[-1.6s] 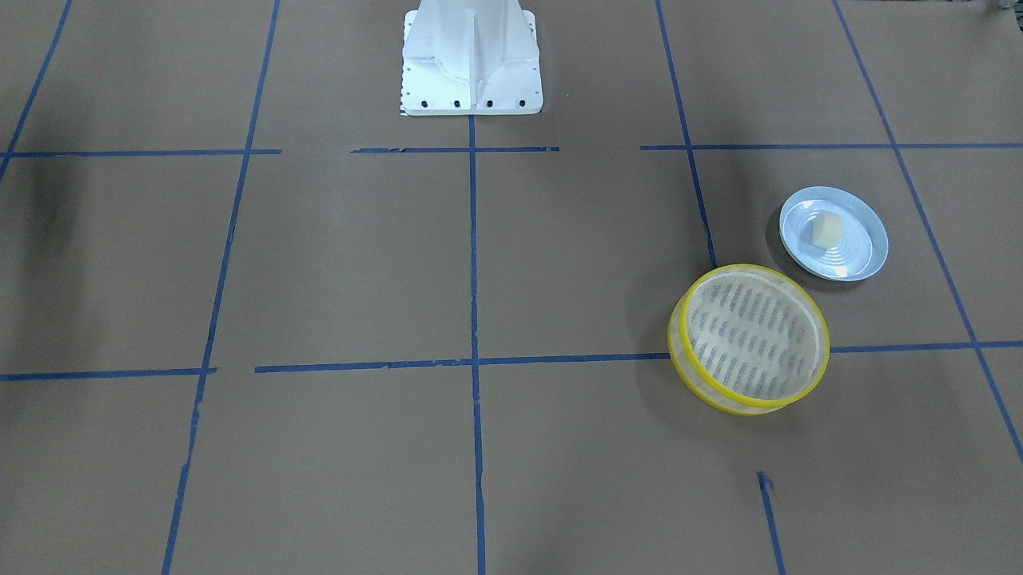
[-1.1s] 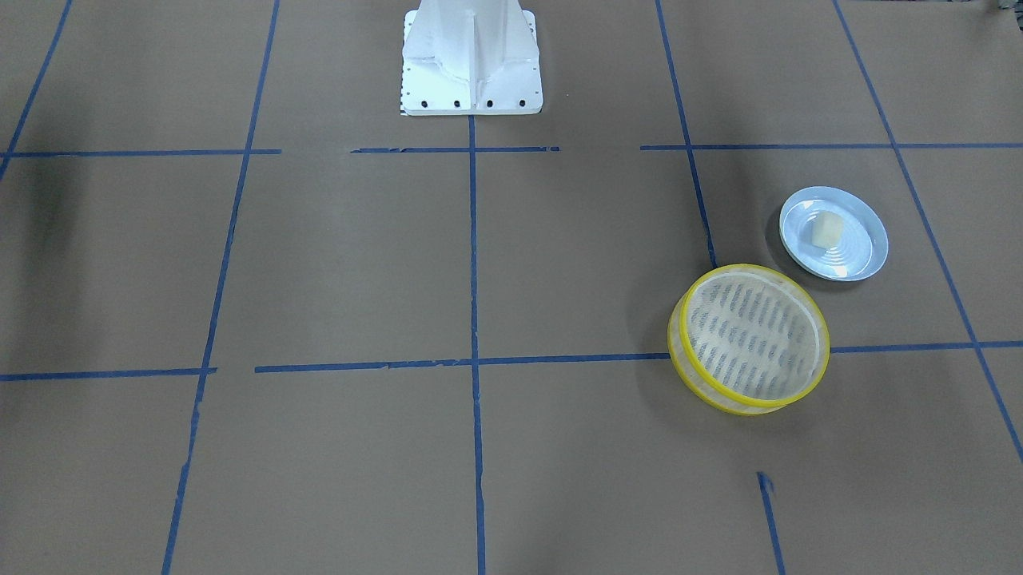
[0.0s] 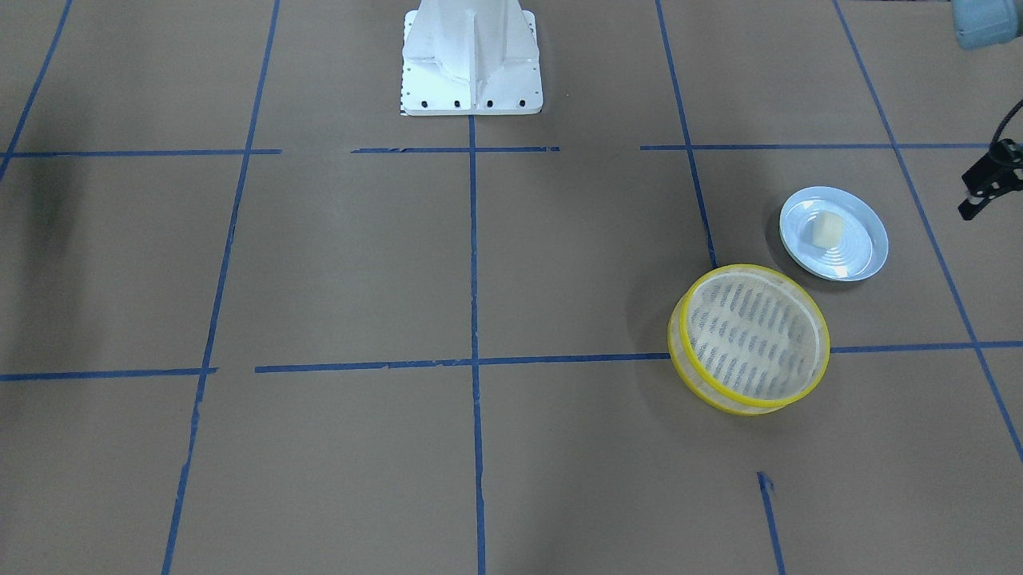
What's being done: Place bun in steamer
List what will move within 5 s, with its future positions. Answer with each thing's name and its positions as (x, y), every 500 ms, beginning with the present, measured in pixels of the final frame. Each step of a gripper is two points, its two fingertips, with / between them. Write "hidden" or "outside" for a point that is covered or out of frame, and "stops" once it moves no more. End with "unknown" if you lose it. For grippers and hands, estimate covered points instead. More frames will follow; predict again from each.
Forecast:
robot's left gripper: outside/(967, 215) (922, 204)/(864, 208) (891, 210)/(841, 212) (873, 217)/(822, 220) (863, 229)/(813, 231) (855, 228)/(805, 228) (854, 227)/(804, 226) (844, 229)/(809, 228) (831, 230)/(817, 230) (829, 228)/(818, 228) (837, 211)/(825, 210)

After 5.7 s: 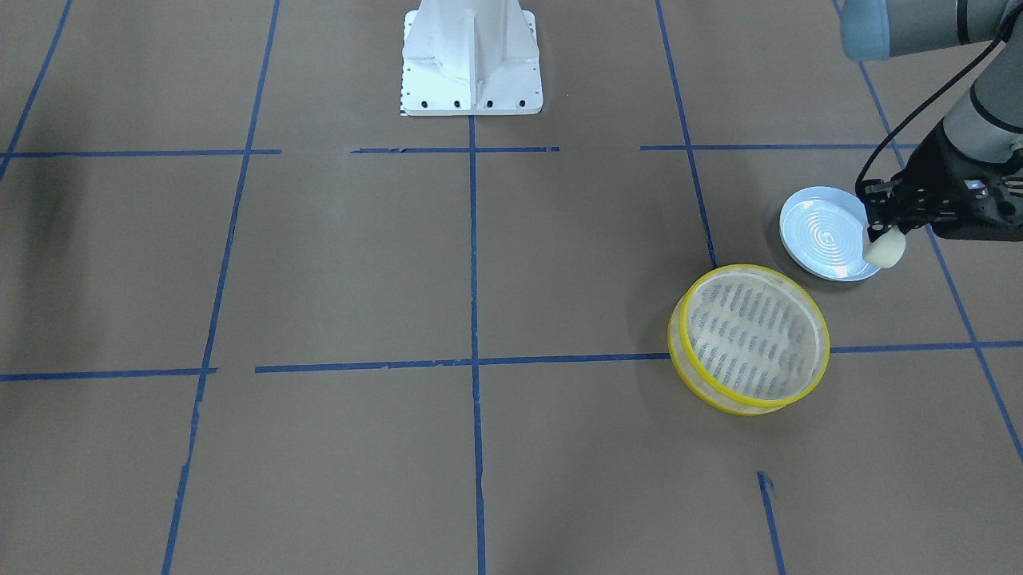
white bun: (884, 248) (818, 293) (770, 324) (754, 329) (748, 331) stops
robot's left gripper: (889, 239)/(872, 239) (809, 302)/(793, 301) (756, 329)/(742, 328) (756, 328)/(741, 328) (764, 328)/(736, 327) (782, 325)/(723, 323) (835, 317)/(769, 313) outside/(986, 300) outside outside outside

